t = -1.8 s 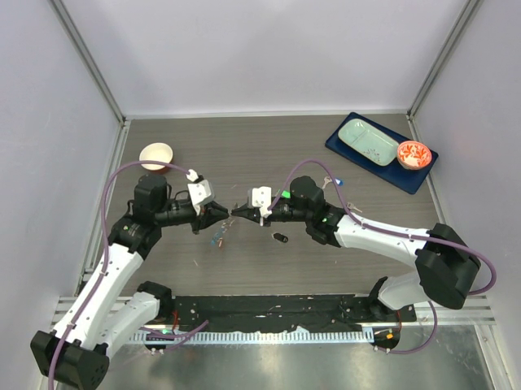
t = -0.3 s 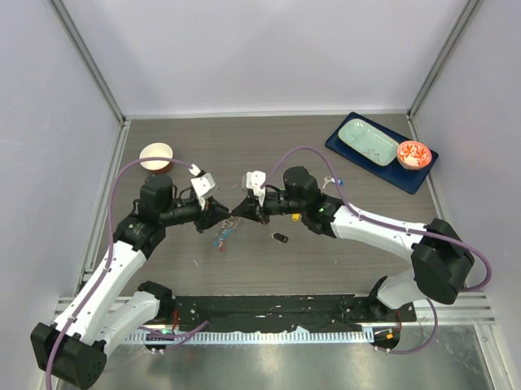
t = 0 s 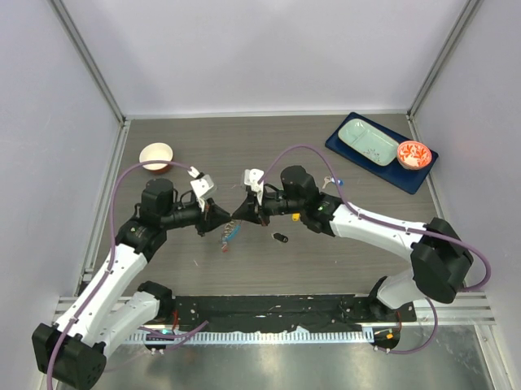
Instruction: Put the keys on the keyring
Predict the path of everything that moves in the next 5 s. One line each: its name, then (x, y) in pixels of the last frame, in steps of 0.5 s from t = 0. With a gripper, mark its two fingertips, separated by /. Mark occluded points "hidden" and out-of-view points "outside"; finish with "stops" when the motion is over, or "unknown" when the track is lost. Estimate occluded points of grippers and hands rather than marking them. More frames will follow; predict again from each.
keyring with blue and red tags: (230, 232) (235, 240) (234, 235) (231, 241) (236, 241) (236, 239) (232, 234) (228, 232) (229, 232) (225, 234) (228, 244)
robot's left gripper: (231, 217)/(232, 219) (230, 223)/(230, 223) (227, 224)/(227, 224) (228, 223)/(228, 223) (227, 227)/(227, 227) (226, 225)/(226, 225) (222, 223)/(222, 223) (218, 214)/(218, 214) (220, 216)/(220, 216) (221, 224)/(221, 224) (221, 224)/(221, 224)
robot's right gripper: (232, 216)/(232, 216) (228, 221)/(230, 207) (252, 219)/(264, 197) (245, 227)/(252, 212) (232, 226)/(236, 217) (231, 227)/(231, 227) (232, 224)/(232, 224) (236, 250)/(236, 240) (242, 247)/(244, 233) (255, 234)/(272, 214) (255, 232)/(268, 215)

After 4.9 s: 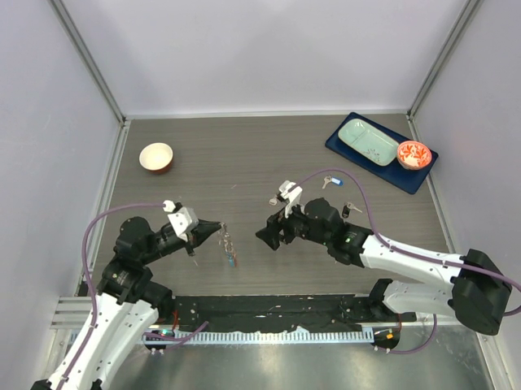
keyring with blue and red tags: (228, 245) (225, 242) (242, 247) (236, 249) (238, 254) (234, 257) (237, 259) (241, 261) (235, 253) stops
robot's left gripper: (221, 225)/(221, 225) (225, 227)/(225, 227) (231, 228)/(231, 228) (232, 229)/(232, 229) (231, 231)/(232, 234) (233, 236)/(233, 239) (233, 239)/(234, 240) (234, 243)/(234, 243) (229, 239)/(229, 239) (225, 235)/(225, 235) (224, 235)/(224, 235)
robot's right gripper: (257, 233)/(272, 217) (248, 229)/(253, 217) (236, 230)/(237, 223) (233, 231)/(233, 231) (235, 235)/(235, 235) (235, 238)/(235, 238) (234, 239)/(234, 239) (235, 245)/(234, 236) (248, 223)/(259, 204) (268, 228)/(285, 218) (275, 230)/(283, 226)

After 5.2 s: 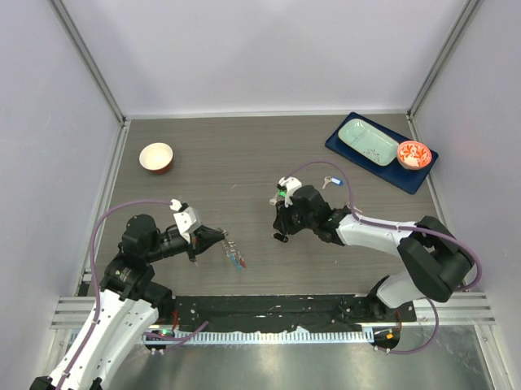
keyring with blue and red tags: (233, 250) (233, 251) (233, 251) (233, 251) (234, 252) (236, 253) (241, 253) (247, 254) (248, 255) stops
key with black tag: (280, 237) (280, 237) (280, 237) (279, 238) (274, 234) (265, 230) (263, 234) (262, 240) (259, 243) stops
robot's left gripper: (224, 235)/(224, 235) (224, 235)/(224, 235) (224, 235)/(224, 235) (224, 235)/(224, 235) (224, 236)/(224, 236) (229, 236)/(229, 236) (243, 232)/(243, 232) (246, 238)/(246, 238) (247, 240)/(247, 240) stops
robot's right gripper: (275, 226)/(279, 223) (273, 230)/(277, 227) (273, 233)/(276, 230) (273, 232)/(274, 231) (272, 226)/(272, 226) (265, 221)/(265, 221) (265, 228)/(265, 228) (262, 235)/(262, 235) (257, 239)/(257, 239) stops

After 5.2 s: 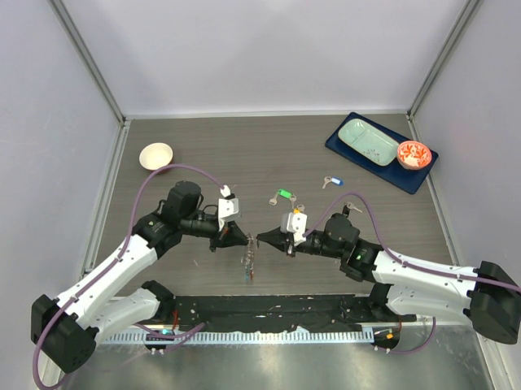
robot's left gripper: (248, 242)/(248, 242) (248, 242)/(248, 242) (249, 243)/(249, 243) (249, 243)/(249, 243) (249, 245)/(249, 245) (250, 245)/(250, 245) (252, 242)/(252, 242) (252, 242)/(252, 242) (251, 240)/(251, 240) (250, 234)/(250, 234) (241, 225)/(244, 230)

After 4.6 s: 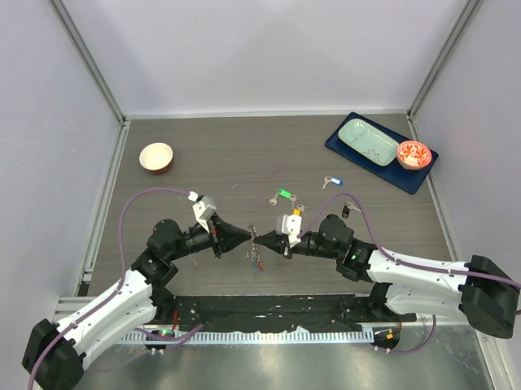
keyring with blue and red tags: (255, 253) (252, 257) (253, 256) (250, 259) (247, 260) (247, 260) (251, 255) (256, 244) (253, 242) (250, 245) (249, 245)
key with black tag: (256, 243) (258, 240) (258, 236) (260, 238) (260, 239) (260, 239) (259, 236) (255, 231) stops
robot's left gripper: (250, 232)/(250, 232) (239, 224)/(243, 231) (244, 228)/(250, 241) (250, 231)/(253, 240) (254, 237)/(255, 242) (256, 239)/(256, 241) (252, 234)/(252, 234) (241, 223)/(241, 223) stops
robot's right gripper: (254, 239)/(254, 239) (257, 236)/(257, 236) (256, 234)/(256, 234) (258, 239)/(258, 239) (258, 238)/(258, 238) (258, 239)/(258, 239) (257, 237)/(257, 237) (260, 242)/(260, 242) (257, 232)/(261, 220) (249, 229)/(255, 217) (247, 229)/(253, 220)

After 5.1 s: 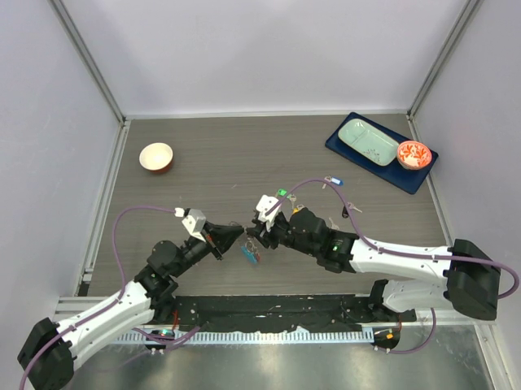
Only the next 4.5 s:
keyring with blue and red tags: (249, 245) (250, 246) (249, 250) (247, 255) (245, 257) (244, 260) (247, 260) (253, 258) (258, 257) (252, 256)
key with black tag: (252, 232) (252, 231) (252, 234) (253, 238) (255, 242) (258, 245) stops
robot's left gripper: (242, 227)/(242, 227) (241, 226)/(241, 226) (240, 227)/(240, 227) (234, 224)/(241, 232) (237, 228)/(247, 239) (244, 228)/(251, 237) (250, 232)/(254, 239) (253, 235)/(254, 235) (248, 232)/(248, 232) (246, 231)/(246, 231)
robot's right gripper: (248, 229)/(252, 221) (249, 228)/(250, 227) (246, 235)/(246, 235) (254, 232)/(254, 232) (256, 230)/(256, 230) (256, 235)/(256, 235) (256, 235)/(256, 235) (257, 235)/(257, 235) (256, 234)/(256, 234) (253, 238)/(253, 238)

